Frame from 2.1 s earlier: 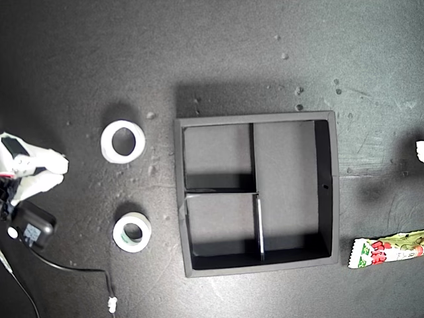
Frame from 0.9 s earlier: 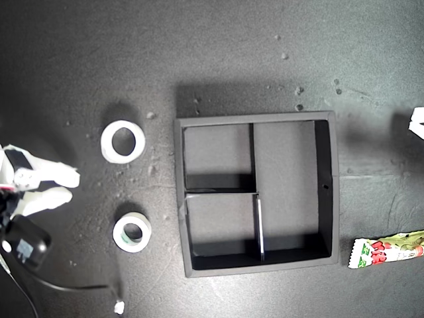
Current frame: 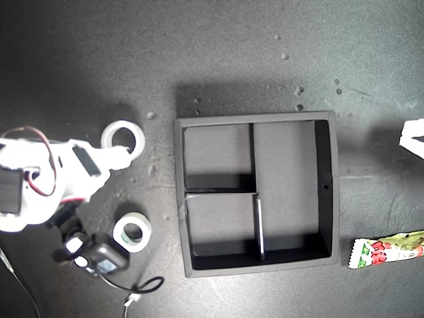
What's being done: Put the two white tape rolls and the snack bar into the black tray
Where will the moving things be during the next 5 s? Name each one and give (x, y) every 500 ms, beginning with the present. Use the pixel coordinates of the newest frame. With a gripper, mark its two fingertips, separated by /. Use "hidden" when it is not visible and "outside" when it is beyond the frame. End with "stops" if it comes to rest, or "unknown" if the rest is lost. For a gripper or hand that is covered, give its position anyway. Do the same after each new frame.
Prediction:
wide white tape roll: (123, 142) (125, 134) (125, 134) (132, 136) (146, 139) (179, 148) (211, 156) (223, 160) stops
green wrapped snack bar: (409, 246) (409, 246) (409, 246) (409, 246) (409, 246) (409, 246) (409, 246) (409, 246) (412, 245) (416, 243) (420, 229)
left gripper: (130, 156)/(121, 161) (134, 144)/(123, 150) (132, 134)/(120, 143) (137, 136)/(125, 146) (149, 141)/(137, 151) (180, 150)/(167, 159) (210, 158)/(198, 167) (224, 158)/(206, 171) (200, 182)/(182, 196) (155, 223)/(143, 235) (127, 235)/(114, 252)
right gripper: (403, 132)/(399, 142) (399, 157)/(398, 168) (394, 158)/(396, 184) (408, 130)/(405, 176) (418, 110)/(412, 172) (393, 154)/(397, 205) (367, 198)/(382, 238) (387, 234)/(397, 286) (397, 226)/(404, 276) (411, 229)/(415, 262) (417, 224)/(423, 246)

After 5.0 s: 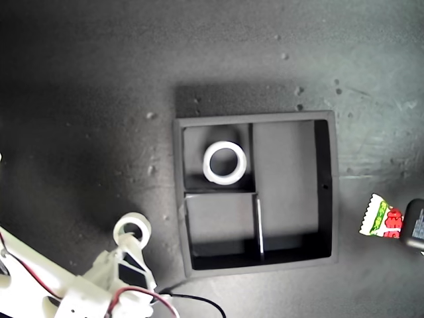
small white tape roll: (132, 232) (132, 232) (144, 238) (184, 237) (223, 237) (220, 235) (217, 233) (222, 235) (231, 238) stops
green wrapped snack bar: (420, 229) (394, 223) (356, 209) (329, 193) (301, 176) stops
left gripper: (127, 235)/(114, 252) (125, 230)/(117, 248) (144, 235)/(134, 248) (182, 231)/(170, 238) (219, 227)/(206, 229) (218, 226)/(202, 229) (217, 224)/(197, 229) (158, 189)/(143, 201) (62, 133)/(56, 153) (73, 154)/(69, 168) (79, 161)/(76, 174)
right gripper: (417, 224)/(423, 246) (376, 217)/(397, 241) (335, 222)/(352, 233) (319, 198)/(345, 218) (303, 174)/(337, 203) outside outside outside outside (404, 155)/(404, 166) (413, 156)/(415, 168)

